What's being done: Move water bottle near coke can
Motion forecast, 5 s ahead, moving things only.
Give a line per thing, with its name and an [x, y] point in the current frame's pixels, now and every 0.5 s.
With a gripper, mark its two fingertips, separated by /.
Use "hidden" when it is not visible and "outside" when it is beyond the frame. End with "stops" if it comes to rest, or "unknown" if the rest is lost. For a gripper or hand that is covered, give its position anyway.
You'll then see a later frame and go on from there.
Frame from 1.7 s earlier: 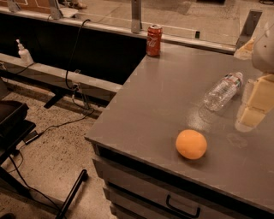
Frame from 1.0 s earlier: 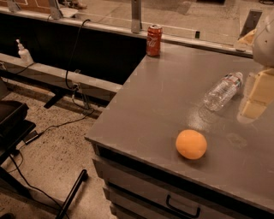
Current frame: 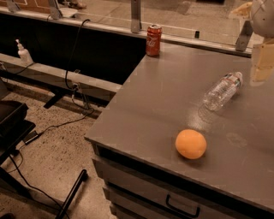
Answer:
clear plastic water bottle: [223, 92] [223, 92] [223, 92] [223, 92] [223, 92] [223, 92] [229, 94] [233, 98] [228, 101] [225, 103] [224, 98]
robot gripper: [229, 15]/[256, 84] [231, 15]/[266, 80] [229, 21]/[271, 78] [226, 31]/[272, 78] [223, 42]/[272, 78] [221, 58]/[272, 86] [220, 76]/[261, 97] [219, 90]/[246, 105] [216, 95]/[240, 108] [214, 98]/[237, 109] [212, 91]/[233, 104]

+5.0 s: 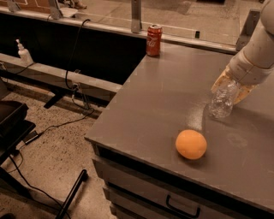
clear plastic water bottle: [224, 98] [220, 82] [209, 69] [197, 61] [187, 61] [177, 61] [175, 59] [176, 55] [174, 52] [170, 54] [168, 56]
robot gripper: [212, 91]/[233, 104] [208, 73]/[228, 88] [199, 58]/[215, 76] [190, 48]/[201, 71] [182, 48]/[190, 71] [174, 48]/[179, 71] [171, 46]/[177, 68] [171, 43]/[178, 63] [170, 41]/[177, 60] [167, 43]/[174, 62] [164, 44]/[171, 63]

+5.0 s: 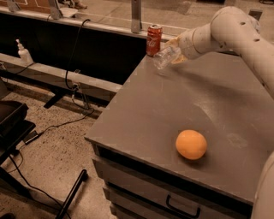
clear plastic water bottle: [168, 56] [167, 57] [166, 59] [163, 60] stops
robot gripper: [164, 44]/[171, 63] [164, 45]/[170, 64] [164, 47]/[169, 68] [159, 33]/[169, 68] [158, 28]/[170, 68] [158, 27]/[170, 68] [158, 27]/[170, 68] [158, 27]/[170, 68] [158, 29]/[170, 69] [158, 32]/[170, 69] [158, 32]/[170, 69]

